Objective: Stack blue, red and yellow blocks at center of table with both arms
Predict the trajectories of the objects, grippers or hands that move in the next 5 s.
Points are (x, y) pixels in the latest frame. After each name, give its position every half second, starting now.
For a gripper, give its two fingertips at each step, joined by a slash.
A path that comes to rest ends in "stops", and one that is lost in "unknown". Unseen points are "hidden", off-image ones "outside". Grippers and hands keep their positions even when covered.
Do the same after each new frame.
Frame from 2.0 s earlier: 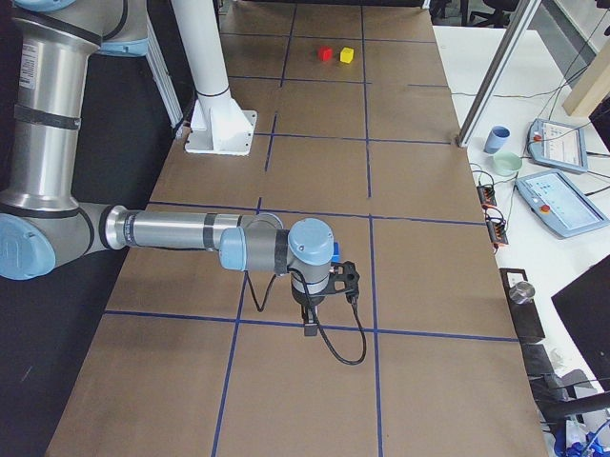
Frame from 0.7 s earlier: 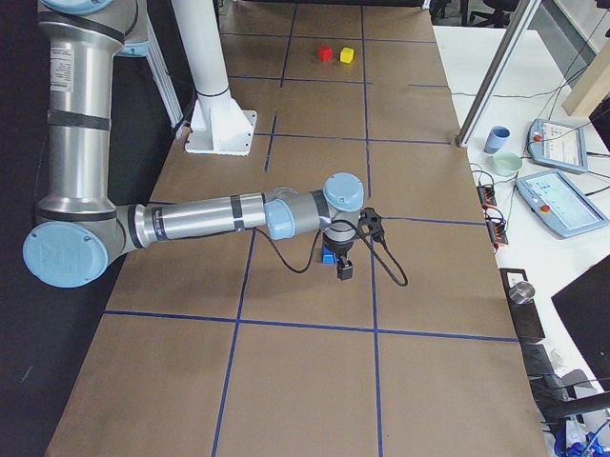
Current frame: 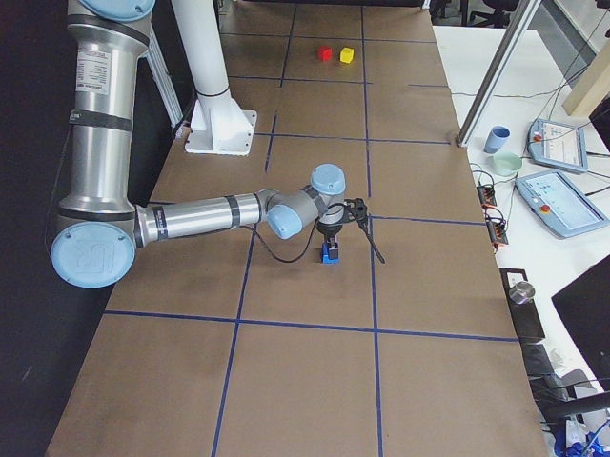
blue block: (330, 253) (330, 253) (330, 253) (331, 245) (336, 222) (341, 198) (340, 148) (336, 138) (333, 128) stops
robot's right gripper: (328, 233)/(332, 258) (323, 237)/(328, 261) (327, 237)/(331, 260) (328, 244)/(333, 264) (330, 242)/(333, 255) (340, 202)/(343, 214) (339, 143)/(340, 153) (332, 122)/(332, 130) (333, 125)/(332, 133) stops

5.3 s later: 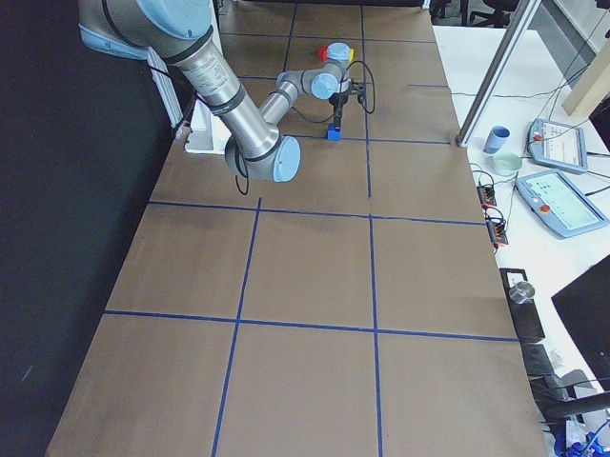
robot's left gripper: outside outside outside (350, 13)/(341, 17) (343, 27)/(332, 32) (336, 39)/(324, 44) (332, 44)/(320, 49) (333, 50)/(323, 53) (334, 51)/(327, 55) (333, 45)/(327, 49) (331, 49)/(328, 55)
robot's right gripper: (339, 119)/(338, 132) (358, 115)/(359, 131) (379, 156)/(386, 176) (371, 228)/(386, 252) (328, 297)/(345, 327) (317, 307)/(333, 338) (316, 306)/(331, 338) (316, 306)/(331, 337) (316, 306)/(331, 338) (315, 308)/(329, 339) (314, 309)/(327, 341)

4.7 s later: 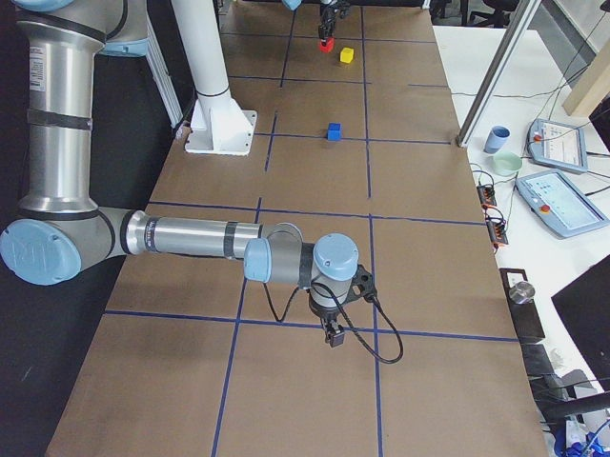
red block: (326, 45) (322, 63) (330, 91) (333, 109) (333, 119) stops
robot's left gripper: (332, 42)/(327, 47) (328, 59)/(326, 65) (333, 86)/(334, 93) (338, 107)/(339, 115) (336, 115)/(336, 123) (335, 116)/(335, 124) (338, 115)/(338, 123) (338, 115)/(338, 123) (337, 116)/(338, 124) (337, 116)/(337, 125) (343, 106)/(343, 119)

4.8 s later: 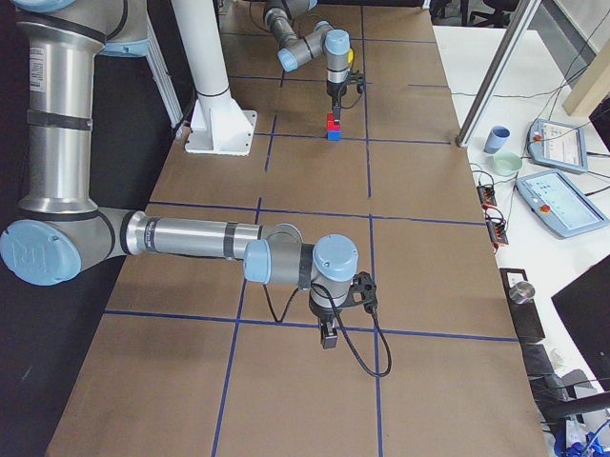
yellow block: (347, 55) (347, 55) (347, 55) (347, 55) (347, 55) (347, 55) (347, 55) (349, 57) (352, 59) (348, 75) (340, 97)
robot's left gripper: (339, 112)/(339, 123) (349, 90)/(348, 102) (361, 56)/(355, 67) (361, 33)/(353, 42) (358, 40)/(353, 48) (355, 47)/(350, 55) (351, 52)/(346, 61) (350, 56)/(347, 62) (356, 55)/(354, 61) (346, 79)/(346, 85) (341, 105)/(343, 113)

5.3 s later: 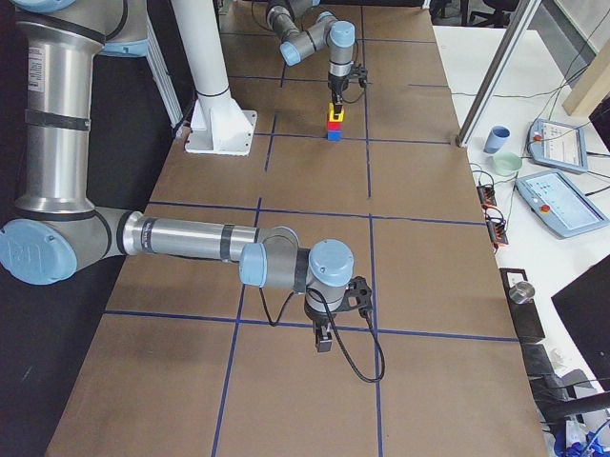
robot's left gripper: (338, 110)/(339, 118) (335, 107)/(336, 115) (335, 108)/(336, 116) (335, 108)/(336, 116) (335, 105)/(336, 116) (340, 89)/(340, 101) (353, 54)/(349, 65) (367, 12)/(361, 21) outside outside outside

